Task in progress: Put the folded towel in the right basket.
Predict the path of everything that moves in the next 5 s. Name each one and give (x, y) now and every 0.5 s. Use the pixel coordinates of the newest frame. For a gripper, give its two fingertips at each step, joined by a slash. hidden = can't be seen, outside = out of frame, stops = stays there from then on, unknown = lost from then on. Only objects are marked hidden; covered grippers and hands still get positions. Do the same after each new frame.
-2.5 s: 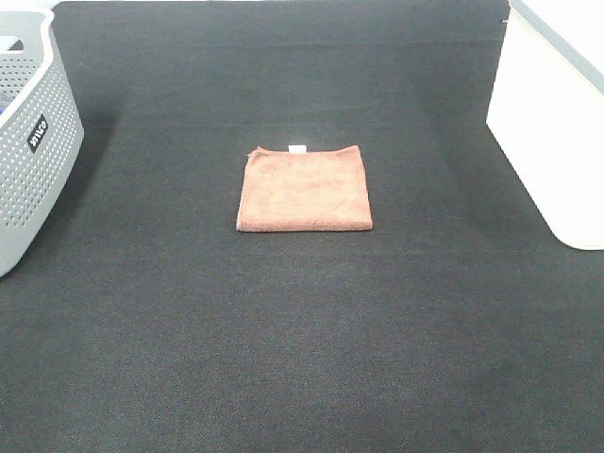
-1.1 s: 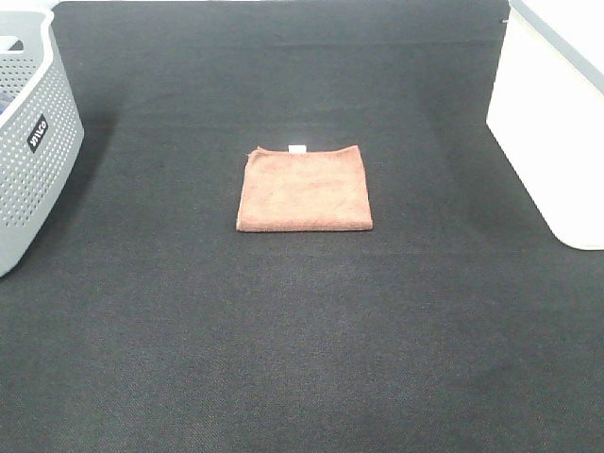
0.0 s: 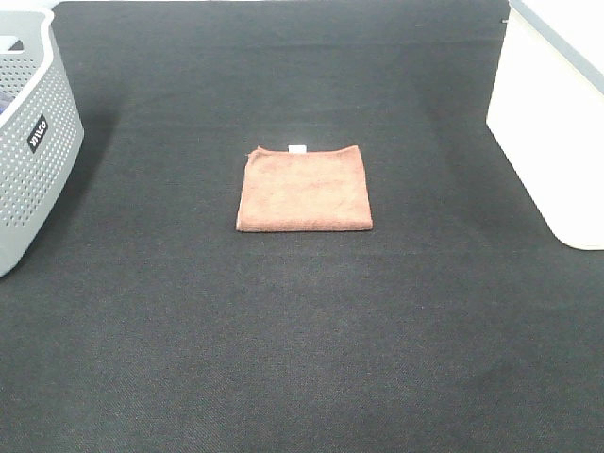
black robot gripper: outside outside outside outside outside (543, 95)/(574, 105) (443, 114)/(487, 124) (358, 136)/(412, 147) (341, 165)/(389, 179) (340, 173)/(384, 187) (339, 166)/(374, 176)

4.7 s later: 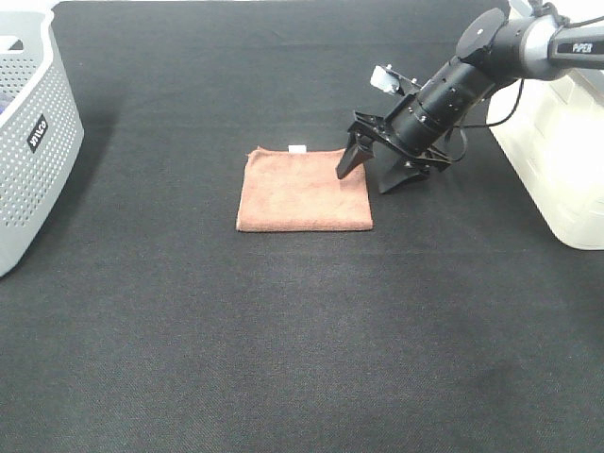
folded orange towel: (305, 190) (312, 181) (319, 171) (374, 109) (454, 34) (572, 16) hidden hidden hidden hidden hidden
black robot gripper: (340, 176)/(382, 191) (338, 156)/(367, 162) (337, 137)/(351, 134) outside outside outside outside outside outside outside outside

